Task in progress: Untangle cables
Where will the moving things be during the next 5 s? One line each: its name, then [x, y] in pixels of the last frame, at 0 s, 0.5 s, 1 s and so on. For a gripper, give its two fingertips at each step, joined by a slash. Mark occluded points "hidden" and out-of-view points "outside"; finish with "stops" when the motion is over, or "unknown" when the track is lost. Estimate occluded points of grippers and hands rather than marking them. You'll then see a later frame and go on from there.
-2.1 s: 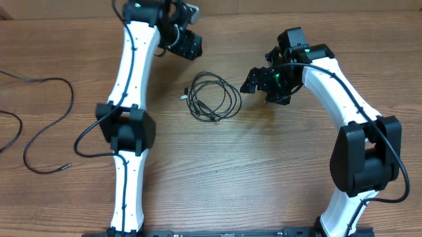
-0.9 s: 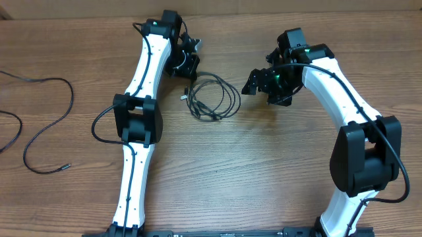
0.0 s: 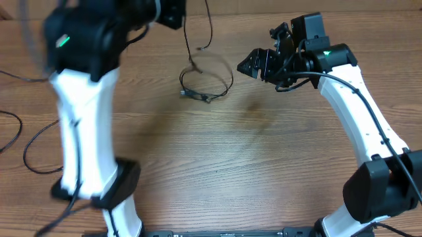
black cable with white tag: [196, 46] [180, 57] [168, 54] [154, 54] [147, 48] [143, 41] [145, 34] [86, 32] [70, 29] [73, 69] [80, 89]
plain black cable: [207, 82] [201, 140] [183, 131] [177, 126] [179, 121] [183, 114] [199, 109] [211, 110] [214, 111] stops
robot's left gripper: outside outside outside outside outside outside outside outside outside outside outside/[15, 39]
robot's right gripper: [240, 69]/[260, 75] [234, 74]/[255, 82] [210, 97]/[231, 99] [189, 94]/[211, 102] [160, 97]/[180, 105] [148, 101]/[163, 106] [233, 90]/[233, 90] [264, 87]/[264, 88] [265, 90]/[267, 91] [265, 93]/[269, 95] [266, 94]/[269, 96]

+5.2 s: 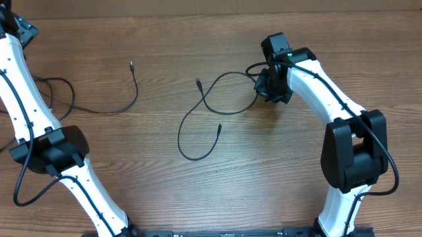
black cable with white tag: [83, 96] [81, 90] [79, 85] stops
plain black cable: [214, 111] [214, 111] [214, 111] [214, 111] [214, 111] [214, 111] [169, 113] [121, 114] [88, 115] [85, 116] [83, 116]
robot's left gripper: outside/[21, 38] [89, 35]/[120, 22] [153, 51]/[182, 46] [196, 94]/[219, 91] [207, 103]/[216, 98] [208, 107]/[208, 107] [178, 59]/[178, 59] outside outside outside [15, 54]/[30, 44]
robot's right gripper: [265, 94]/[268, 96] [252, 91]/[260, 94] [262, 88]/[275, 95] [268, 90]/[283, 98] [269, 92]/[283, 100] [269, 92]/[283, 100] [269, 93]/[284, 101] [269, 94]/[284, 101] [269, 95]/[285, 103] [269, 95]/[285, 104] [261, 88]/[280, 93]

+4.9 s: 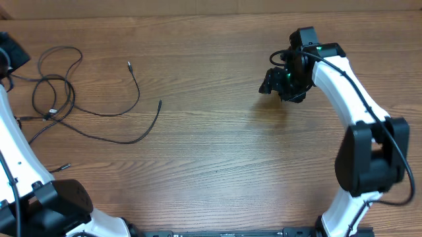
robot's left gripper: [6, 59]/[21, 49] [35, 52]/[73, 35] [37, 54]/[75, 37] [37, 54]/[75, 37] [38, 55]/[75, 37] [38, 54]/[75, 37] [38, 55]/[75, 37] [38, 54]/[75, 37] [38, 55]/[75, 37] [38, 55]/[75, 37] [43, 89]/[88, 74]
robot's right gripper: [261, 91]/[280, 96] [278, 78]/[311, 78] [299, 90]/[339, 87] [294, 83]/[334, 81] [311, 99]/[352, 93] [318, 119]/[359, 114] [313, 128]/[351, 122] [300, 134]/[333, 130] stops

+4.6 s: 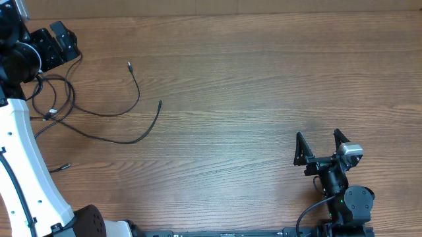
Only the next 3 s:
robot's left gripper: [38, 55]/[75, 37] [51, 110]/[95, 95] [82, 133]/[124, 127] [92, 135]/[132, 132] [102, 141]/[139, 139] stops

